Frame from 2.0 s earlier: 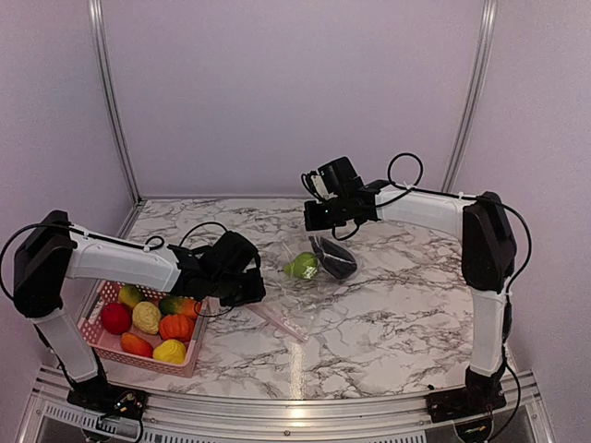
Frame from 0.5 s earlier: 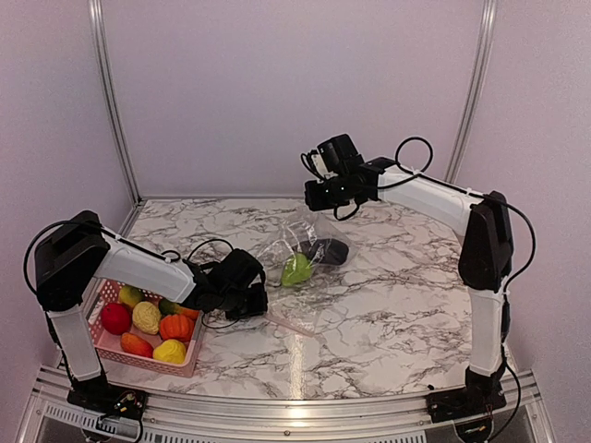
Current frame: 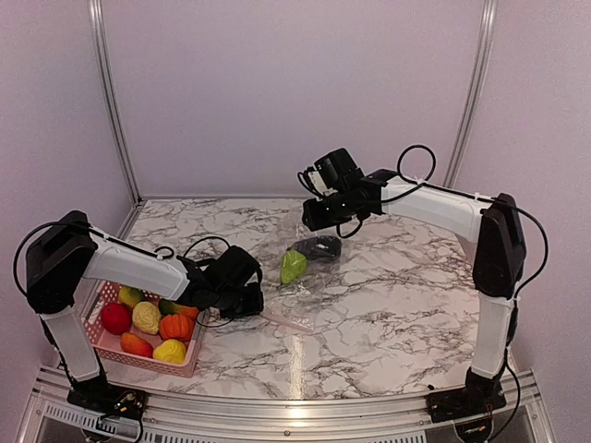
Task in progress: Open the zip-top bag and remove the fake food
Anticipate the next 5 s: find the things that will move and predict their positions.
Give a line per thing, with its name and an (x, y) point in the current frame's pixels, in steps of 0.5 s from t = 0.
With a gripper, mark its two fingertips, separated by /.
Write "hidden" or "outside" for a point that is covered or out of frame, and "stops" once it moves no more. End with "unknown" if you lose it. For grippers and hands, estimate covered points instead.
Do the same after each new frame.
green toy pear: (293, 267) (293, 267) (297, 270) (300, 274) (300, 276) (299, 277) (290, 283) (281, 286) (276, 286) stops
robot's left gripper: (257, 308)/(262, 307) (243, 312)/(250, 311) (247, 320)/(253, 319) (255, 315)/(263, 313) (253, 315)/(261, 314) (253, 323)/(261, 322) (257, 322)/(266, 321) (257, 317)/(267, 315) (253, 306)/(266, 305) (253, 305)/(269, 306) (260, 302)/(270, 303)
robot's right gripper: (303, 222)/(317, 219) (289, 246)/(294, 245) (292, 251)/(295, 250) (295, 251)/(301, 250) (305, 251)/(309, 250) (305, 260)/(308, 259) (297, 268)/(304, 266) (293, 276)/(307, 273) (291, 280)/(310, 273) stops

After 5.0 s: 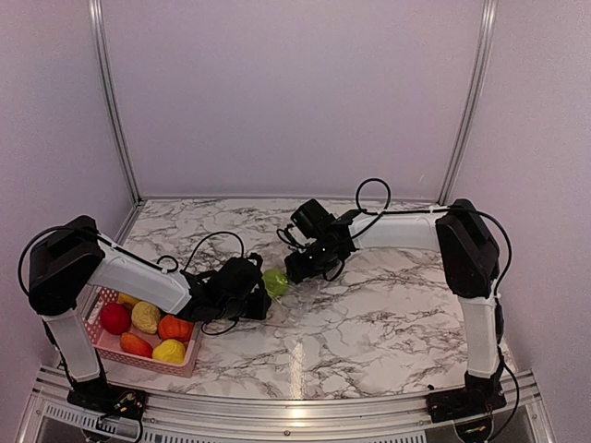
clear zip-top bag: (300, 280) (300, 279) (299, 278) (299, 277) (298, 277) (298, 278) (298, 279) (298, 279) (295, 283) (291, 287) (287, 288)
green toy pear: (273, 284) (272, 282) (271, 281) (270, 280) (268, 280) (267, 282) (268, 284) (269, 287) (266, 296) (262, 310) (251, 315)
robot's left gripper: (260, 302)/(270, 303) (256, 299)/(268, 301) (251, 297)/(266, 298) (252, 297)/(268, 299) (251, 296)/(272, 299) (253, 299)/(272, 302) (254, 296)/(277, 300) (257, 298)/(273, 301) (255, 310)/(271, 312) (248, 323)/(264, 324) (242, 330)/(257, 331)
robot's right gripper: (288, 278)/(307, 271) (287, 277)/(305, 270) (288, 269)/(307, 262) (278, 251)/(288, 248) (274, 270)/(283, 267) (272, 272)/(282, 268) (271, 274)/(279, 270) (272, 274)/(280, 270) (283, 275)/(293, 272) (284, 269)/(296, 267) (287, 266)/(298, 265)

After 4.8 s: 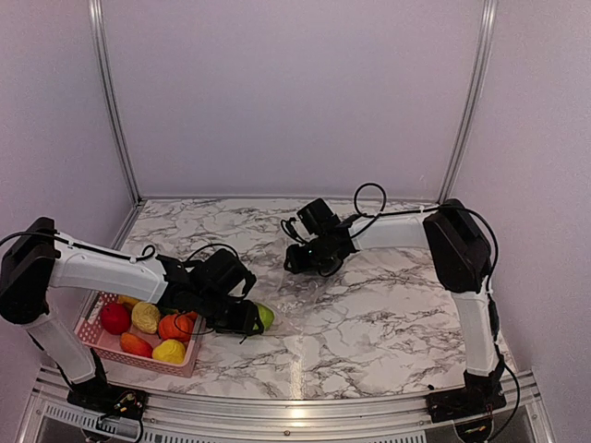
clear zip-top bag: (289, 288) (284, 289) (281, 288) (280, 288) (280, 288) (280, 287) (280, 287) (285, 285) (293, 281) (298, 274) (299, 268)
green toy pear: (260, 317) (238, 311) hidden hidden hidden hidden (120, 322) stops
robot's left gripper: (246, 329)/(262, 330) (224, 326)/(241, 327) (169, 322)/(186, 316) (136, 335)/(150, 324) (124, 339)/(142, 317) (123, 314)/(148, 290) (168, 295)/(200, 282) (231, 291)/(254, 286) (264, 307)/(274, 305) (263, 315)/(270, 314) (262, 318)/(268, 317)
robot's right gripper: (286, 267)/(298, 265) (287, 265)/(298, 263) (287, 267)/(298, 265) (286, 263)/(298, 261) (290, 248)/(309, 244) (311, 236)/(333, 230) (314, 242)/(331, 238) (324, 247)/(327, 247) (325, 246)/(325, 246) (329, 232)/(329, 232) (327, 223)/(327, 223)

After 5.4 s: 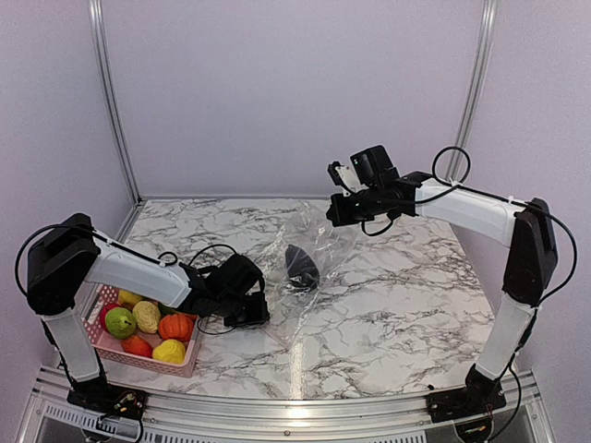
clear zip-top bag: (301, 268) (304, 276) (304, 280) (304, 281) (304, 281) (304, 282) (305, 286) (307, 290) stops
dark purple toy eggplant: (301, 268) (293, 281) (294, 282) (295, 282) (295, 282) (295, 283) (296, 284) (297, 286) stops
robot's left gripper: (262, 318)/(268, 317) (262, 318)/(268, 317) (259, 308)/(268, 307) (252, 298)/(264, 297) (236, 313)/(247, 311) (239, 320)/(249, 318) (245, 321)/(254, 319) (250, 316)/(260, 315) (256, 309)/(269, 308) stops
robot's right gripper: (327, 216)/(327, 216) (339, 233)/(339, 233) (336, 242)/(355, 238) (329, 224)/(352, 220) (307, 241)/(316, 239) (303, 253)/(310, 252) (302, 258)/(308, 257) (306, 270)/(311, 269) (300, 276)/(310, 273) (302, 265)/(311, 263) (308, 277)/(313, 275)

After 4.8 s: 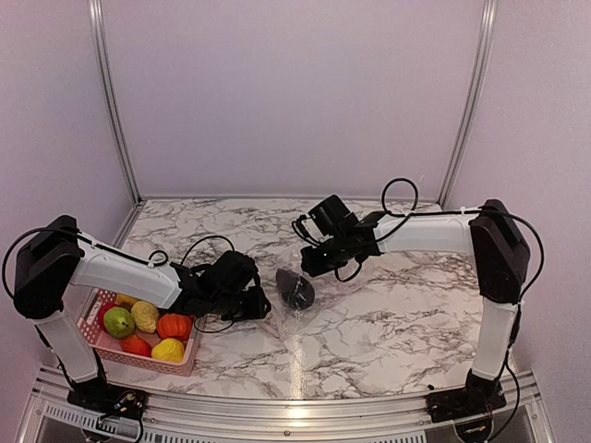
clear zip-top bag: (308, 291) (308, 295) (308, 298) (307, 300) (308, 298) (308, 298) (306, 301) stops
dark purple toy eggplant: (295, 289) (291, 292) (287, 294) (283, 295) (286, 296) (289, 298) (286, 299) (283, 301) (282, 302) (281, 304) (278, 307)
robot's left gripper: (258, 309)/(270, 307) (258, 309)/(270, 307) (256, 312)/(269, 310) (257, 309)/(276, 305) (257, 306)/(277, 302) (259, 304)/(277, 301) (264, 304)/(270, 303) (264, 311)/(271, 310) (260, 313)/(276, 309) (259, 310)/(279, 305) (261, 307)/(285, 302)
robot's right gripper: (303, 268)/(309, 266) (308, 284)/(314, 281) (300, 291)/(312, 286) (296, 294)/(316, 286) (300, 286)/(315, 280) (303, 278)/(311, 275) (301, 290)/(306, 288) (298, 297)/(303, 295) (296, 302)/(303, 299) (292, 307)/(298, 304) (289, 311)/(295, 309)

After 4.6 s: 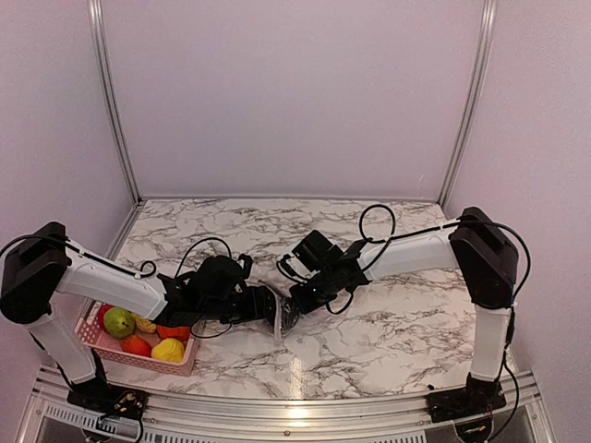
dark purple toy eggplant: (280, 305) (277, 307) (275, 308) (269, 313) (262, 319) (262, 322) (262, 322) (266, 323) (269, 322) (267, 322) (249, 325)
robot's left gripper: (260, 309)/(281, 304) (261, 307)/(286, 302) (263, 306)/(286, 300) (259, 308)/(282, 304) (251, 312)/(273, 309) (245, 310)/(261, 308) (246, 318)/(267, 316) (252, 321)/(275, 319) (256, 322)/(281, 321) (256, 321)/(279, 320) (237, 323)/(262, 324)
robot's right gripper: (291, 308)/(297, 305) (289, 311)/(294, 309) (290, 309)/(293, 308) (299, 300)/(302, 300) (306, 294)/(309, 294) (309, 291)/(312, 291) (308, 290)/(311, 289) (285, 291)/(288, 290) (289, 299)/(291, 298) (296, 296)/(299, 295) (298, 293)/(300, 293)

